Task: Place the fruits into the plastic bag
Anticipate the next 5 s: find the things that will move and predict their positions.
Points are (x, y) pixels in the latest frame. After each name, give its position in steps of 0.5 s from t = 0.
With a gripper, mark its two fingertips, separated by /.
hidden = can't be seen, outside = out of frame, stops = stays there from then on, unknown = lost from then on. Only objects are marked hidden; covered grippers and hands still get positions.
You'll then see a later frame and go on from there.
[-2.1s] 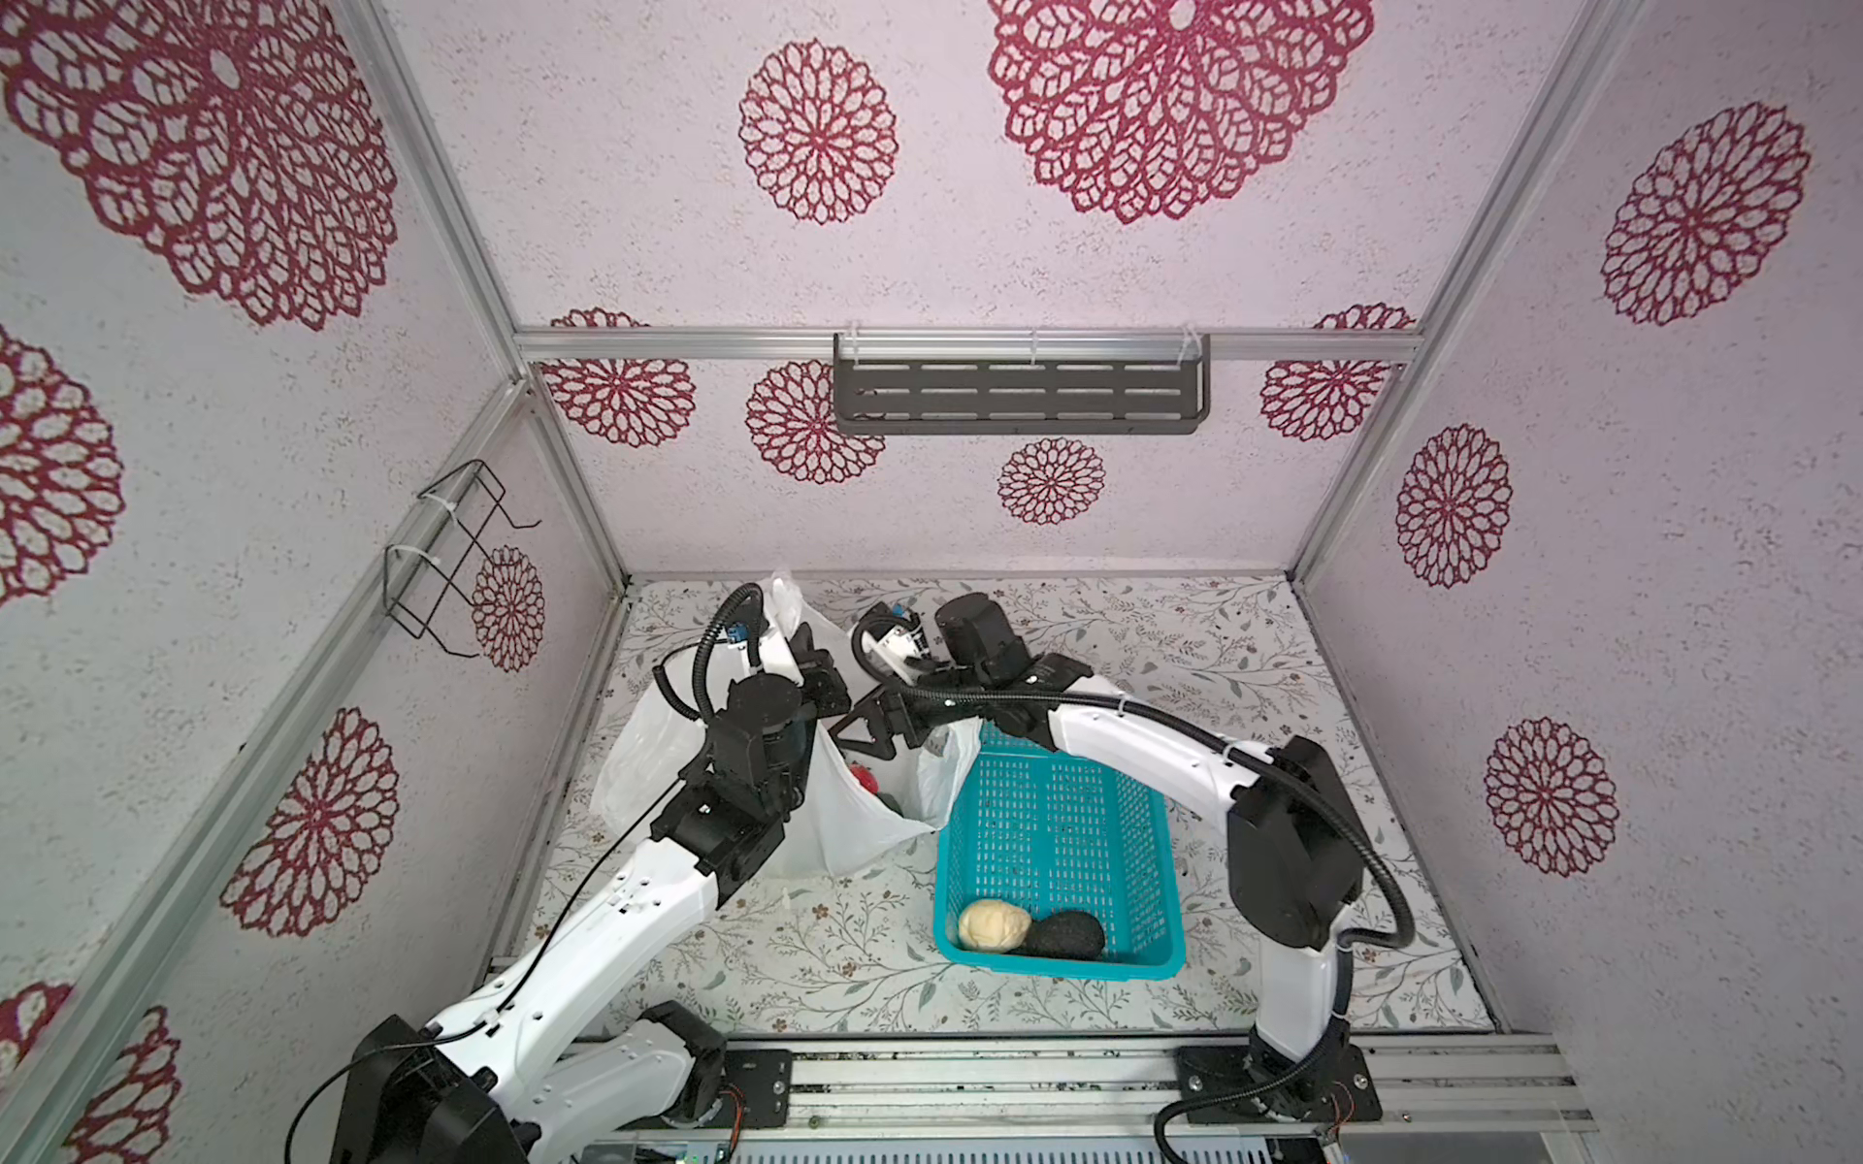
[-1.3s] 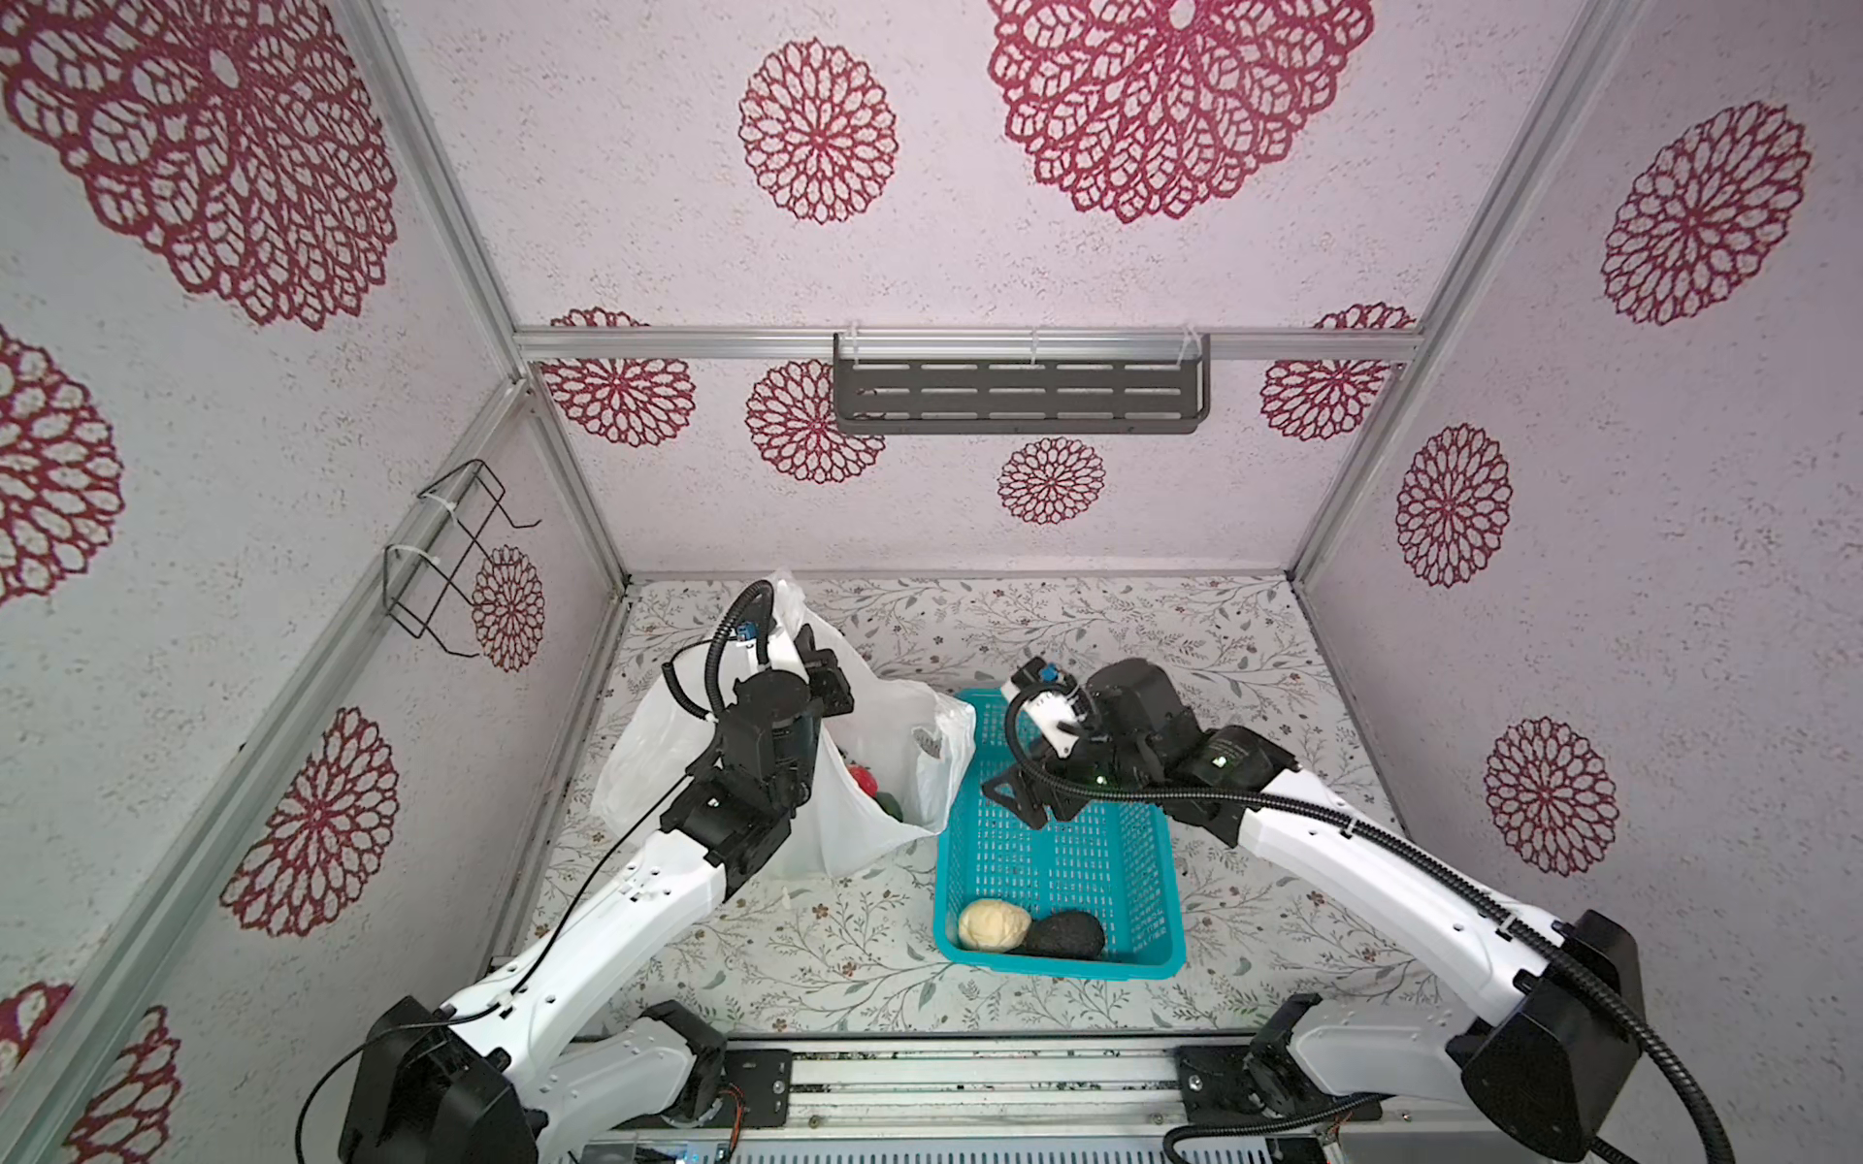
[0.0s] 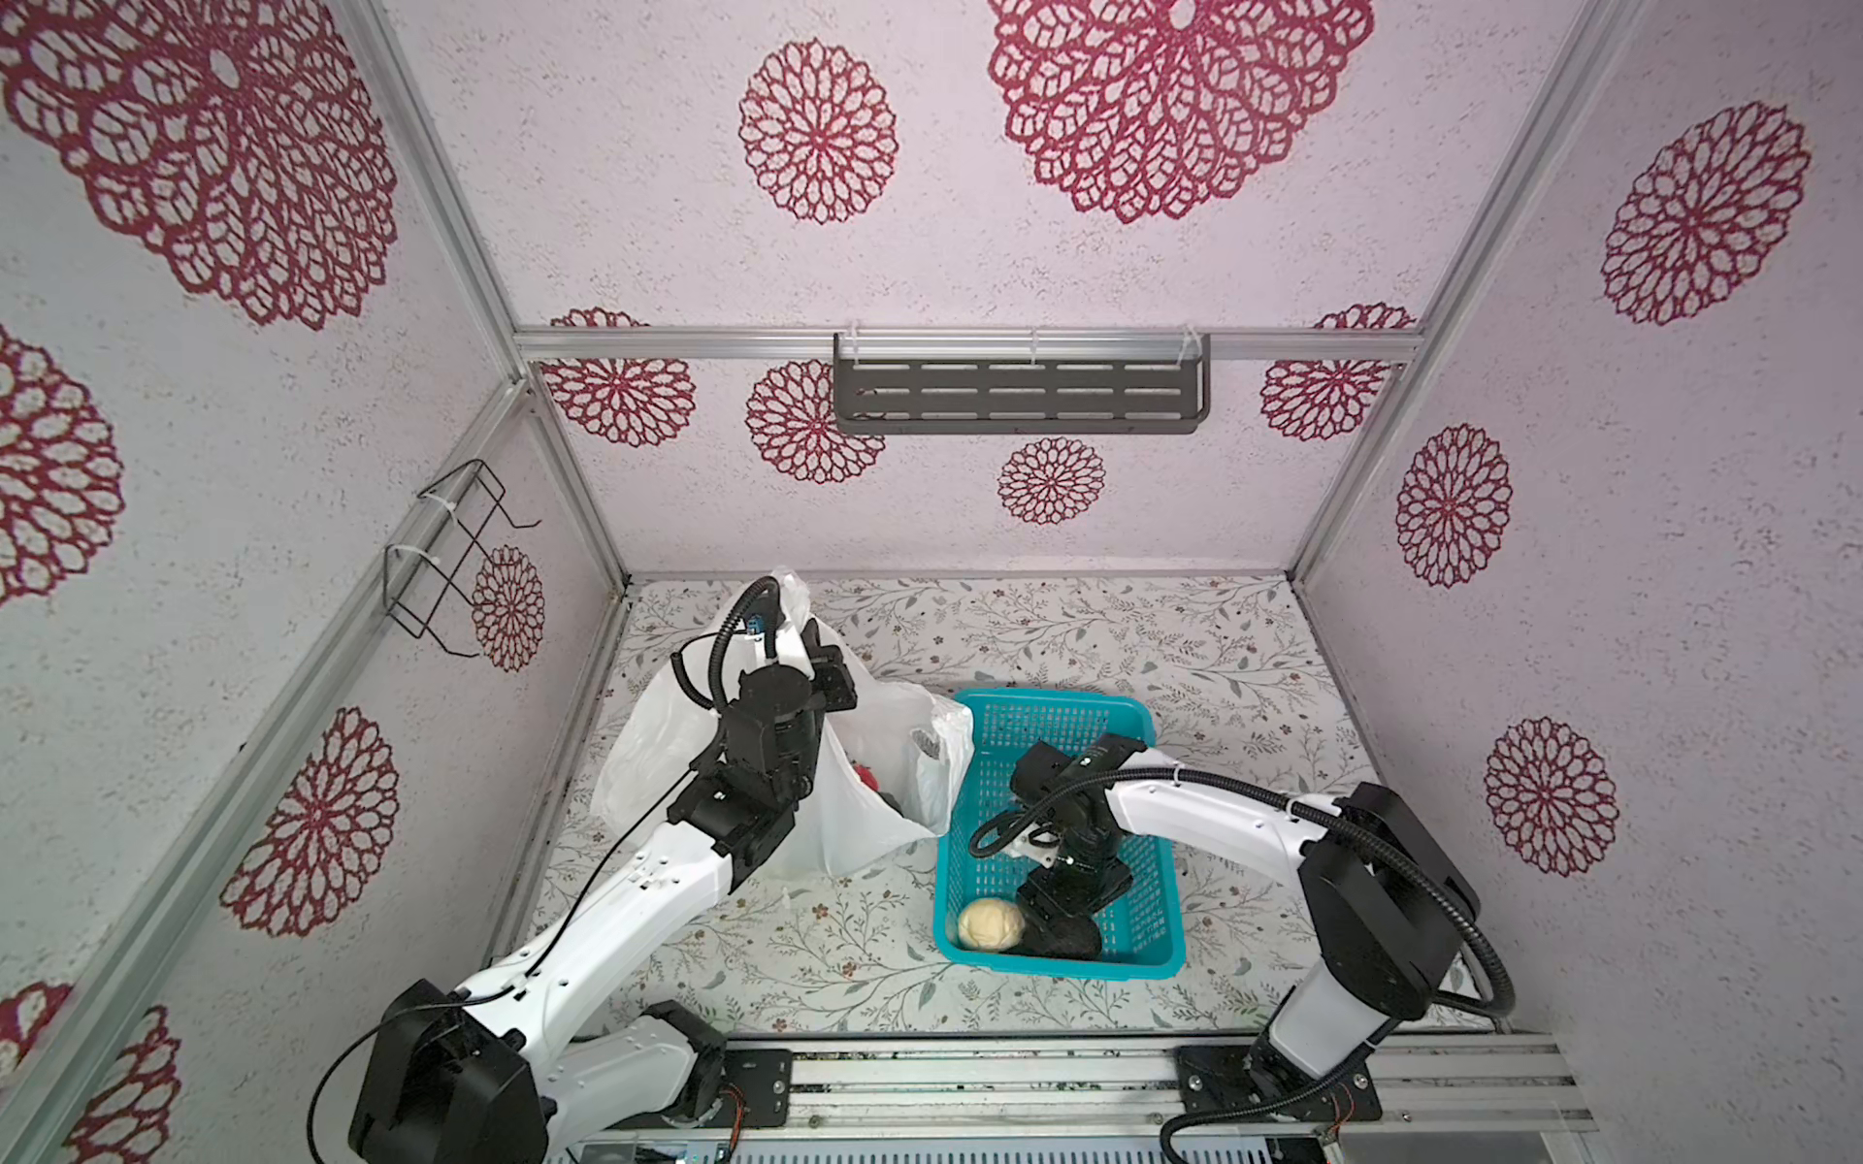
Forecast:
dark avocado: (1062, 934) (1068, 930) (1074, 925) (1066, 919) (1058, 912) (1021, 769) (900, 691) hidden hidden hidden hidden
robot's left gripper: (810, 625)/(812, 624) (790, 625)/(792, 625) stops
robot's right gripper: (1039, 950)/(1084, 917) (1036, 924)/(1063, 906) (1033, 873)/(1089, 850) (1044, 934)/(1099, 916) (1041, 903)/(1060, 897) (1030, 782)/(1049, 775) (879, 637)/(896, 627) (783, 711)/(796, 706) (843, 692)/(884, 660) (989, 795)/(1035, 759) (977, 929)/(1017, 877)

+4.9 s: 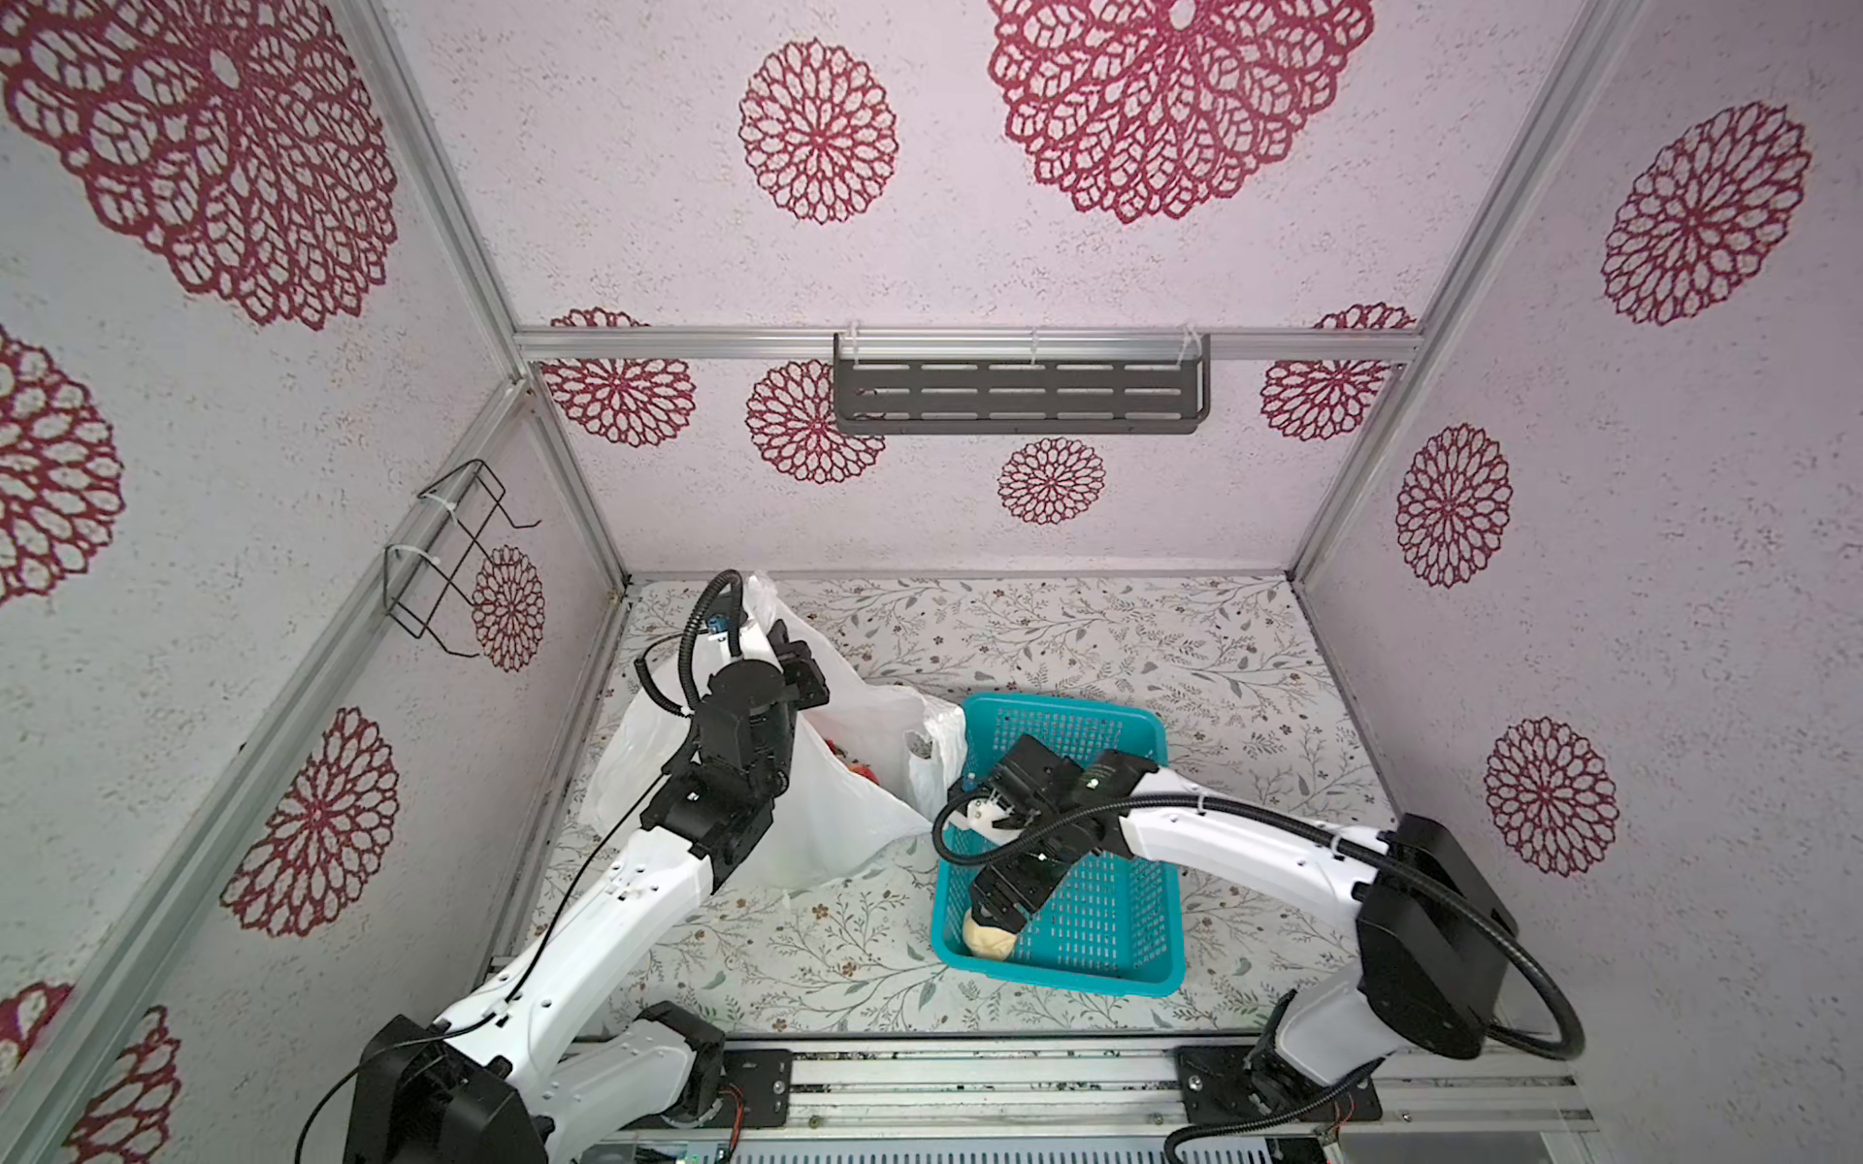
white plastic bag: (780, 754) (778, 754) (777, 754) (777, 754) (777, 754) (777, 754) (777, 754) (777, 754) (774, 754) (794, 734) (851, 711)
pale yellow pear: (990, 928) (990, 909) (993, 888) (1039, 789) (929, 640) hidden hidden hidden hidden hidden hidden
red fruit: (856, 771) (854, 769) (853, 768) (850, 765) (850, 765) (864, 773) (873, 769) (871, 771) (870, 771) (859, 725) (894, 695)
robot's right gripper: (979, 921)/(1021, 869) (986, 937)/(1019, 896) (992, 929)/(1022, 894) (1029, 815)/(1061, 795) (916, 675)/(947, 651) (782, 778)/(823, 740) (856, 693)/(911, 639) (920, 716)/(972, 683) (909, 718)/(911, 717) (868, 561)/(870, 560) (913, 555)/(914, 554)

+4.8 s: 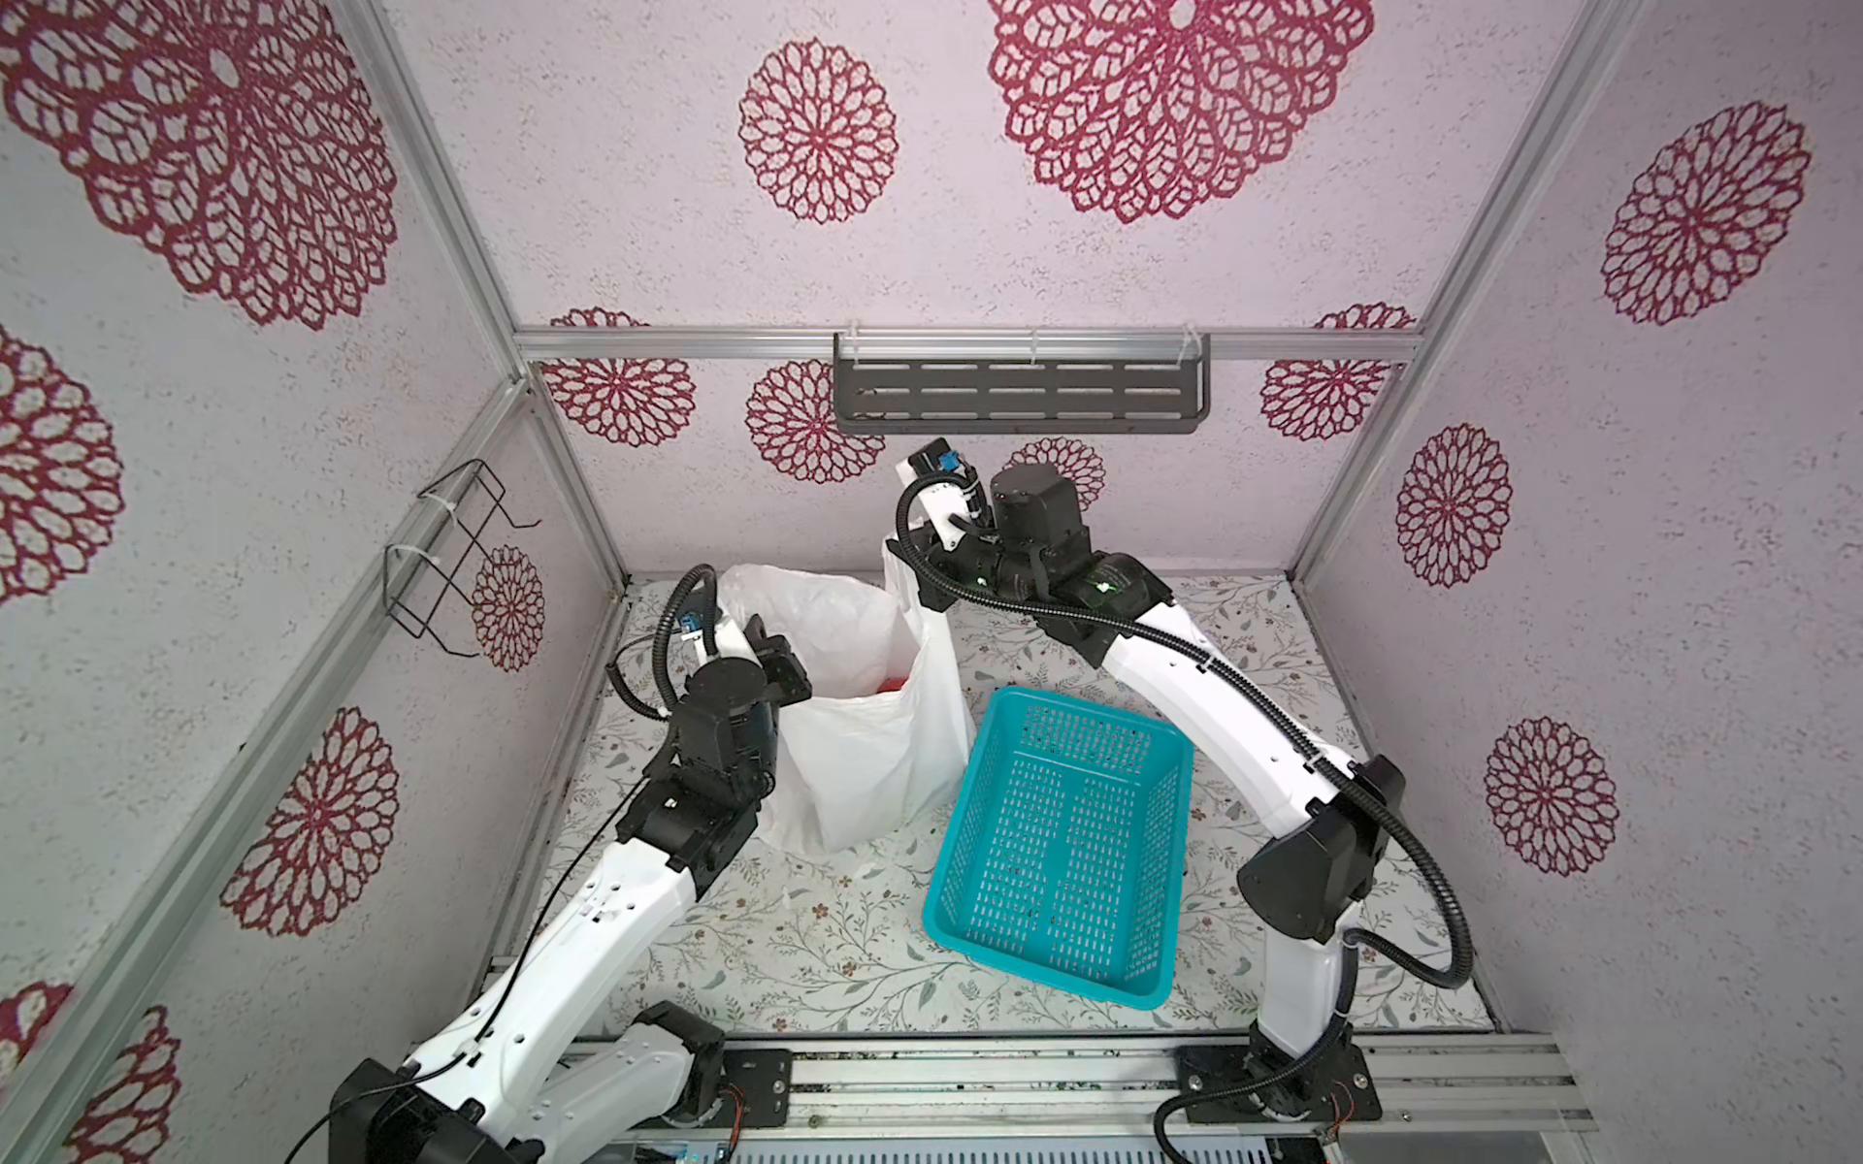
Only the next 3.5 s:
white plastic bag: (835, 710) (882, 713) (879, 713) (821, 722) stops
robot's left gripper: (757, 622)/(758, 621) (855, 621)/(877, 617) (816, 591)/(893, 583) (579, 698)/(661, 648) (651, 727)/(724, 686) (643, 775)/(718, 740) (625, 767)/(699, 737) (629, 733)/(700, 707)
robot's right gripper: (892, 540)/(894, 539) (944, 625)/(976, 613) (1042, 644)/(1093, 630) (1234, 696)/(1320, 728) (1239, 729)/(1322, 765) (1239, 749)/(1319, 779) (1214, 744)/(1291, 760) (1211, 735)/(1287, 748)

